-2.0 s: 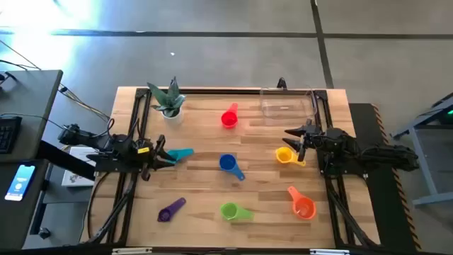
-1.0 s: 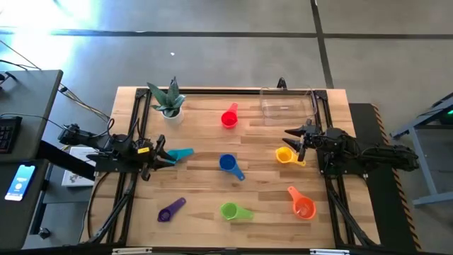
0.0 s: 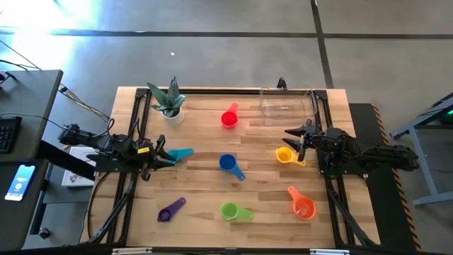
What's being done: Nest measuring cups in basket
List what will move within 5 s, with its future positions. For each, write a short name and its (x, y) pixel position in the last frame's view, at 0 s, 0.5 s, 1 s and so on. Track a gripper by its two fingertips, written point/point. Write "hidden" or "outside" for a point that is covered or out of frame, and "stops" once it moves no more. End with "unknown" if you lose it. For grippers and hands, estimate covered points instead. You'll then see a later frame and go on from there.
robot's left gripper: (176, 162)/(174, 165) (176, 162)/(174, 165) (177, 158)/(176, 162) (177, 153)/(176, 156) (176, 142)/(176, 144) (170, 130)/(169, 132) (175, 121)/(176, 124) (200, 122)/(201, 125) (222, 118)/(223, 121) (227, 116)/(228, 120) (230, 123)/(231, 126)

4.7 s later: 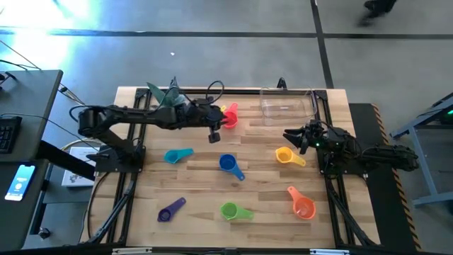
robot's left gripper: (228, 119)/(229, 122) (232, 124)/(232, 127) (230, 118)/(232, 123) (231, 116)/(233, 120) (234, 111)/(236, 115) (235, 120)/(236, 124) (233, 122)/(235, 126) (232, 121)/(234, 125) (231, 122)/(233, 126) (231, 123)/(232, 126) (232, 126)/(232, 127)

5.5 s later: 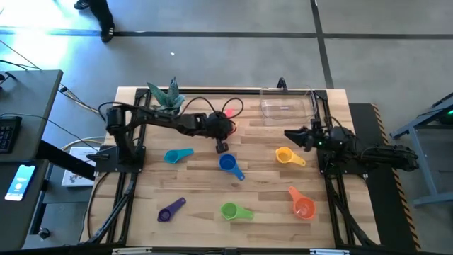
red measuring cup: (228, 123) (223, 120) (219, 121) (218, 123) (218, 126) stops
robot's left gripper: (230, 134)/(230, 134) (226, 131)/(226, 131) (219, 132)/(219, 133) (219, 135)/(219, 136) (219, 139)/(219, 139) stops
robot's right gripper: (284, 134)/(284, 131) (290, 131)/(288, 128) (286, 149)/(288, 145) (284, 176)/(288, 170) (298, 197)/(302, 190) (308, 199)/(312, 191) (310, 202)/(312, 193) (308, 202)/(311, 193) (309, 201)/(311, 195) (311, 200)/(311, 199) (303, 194)/(303, 194)

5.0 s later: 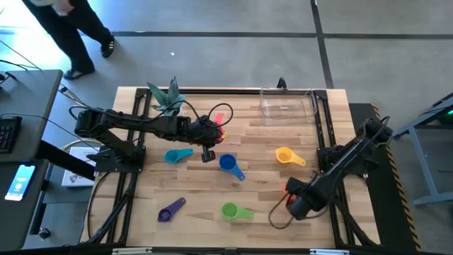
red measuring cup: (217, 129) (217, 127) (214, 124) (214, 122) (214, 122) (214, 122) (214, 122) (214, 122) (220, 126) (231, 124) (242, 122)
orange measuring cup: (295, 201) (273, 178) (258, 150) (254, 148) (253, 151) stops
robot's left gripper: (219, 141)/(219, 141) (218, 138)/(218, 139) (215, 135)/(215, 135) (214, 133)/(214, 134) (214, 133)/(214, 134) (214, 133)/(214, 134) (214, 133)/(214, 134) (214, 133)/(214, 134) (221, 138)/(221, 139) (234, 134)/(234, 135) (243, 133)/(243, 134)
robot's right gripper: (303, 194)/(303, 194) (280, 173)/(280, 173) (265, 144)/(265, 144) (260, 148)/(260, 148) (260, 150)/(260, 150) (260, 151)/(260, 150) (260, 150)/(260, 150) (258, 152)/(262, 149) (257, 149)/(261, 147) (265, 130)/(269, 129) (272, 119)/(276, 119)

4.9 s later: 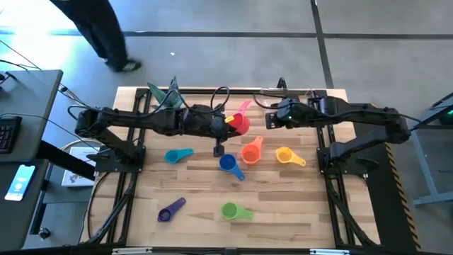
red measuring cup: (240, 121) (247, 130) (251, 142) (252, 147) (252, 148) (251, 148) (251, 149) (250, 151) stops
robot's left gripper: (241, 133)/(241, 134) (248, 145)/(247, 146) (250, 155)/(250, 156) (250, 159)/(250, 160) (249, 159)/(249, 160) (249, 158)/(249, 159) (249, 159)/(249, 160) stops

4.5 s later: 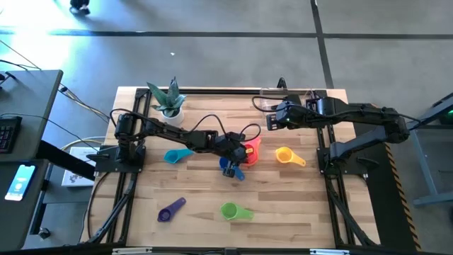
robot's left gripper: (249, 160)/(248, 163) (249, 161)/(248, 163) (247, 156)/(246, 161) (237, 144)/(237, 150) (216, 142)/(217, 147) (204, 156)/(206, 161) (201, 165)/(203, 170) (200, 169)/(202, 174) (217, 168)/(217, 173) (225, 171)/(224, 176) (228, 168)/(226, 174)
robot's right gripper: (275, 120)/(280, 119) (275, 120)/(280, 119) (275, 120)/(280, 119) (276, 127)/(281, 126) (281, 150)/(285, 148) (283, 163)/(287, 161) (285, 167)/(288, 164) (283, 166)/(287, 160) stops

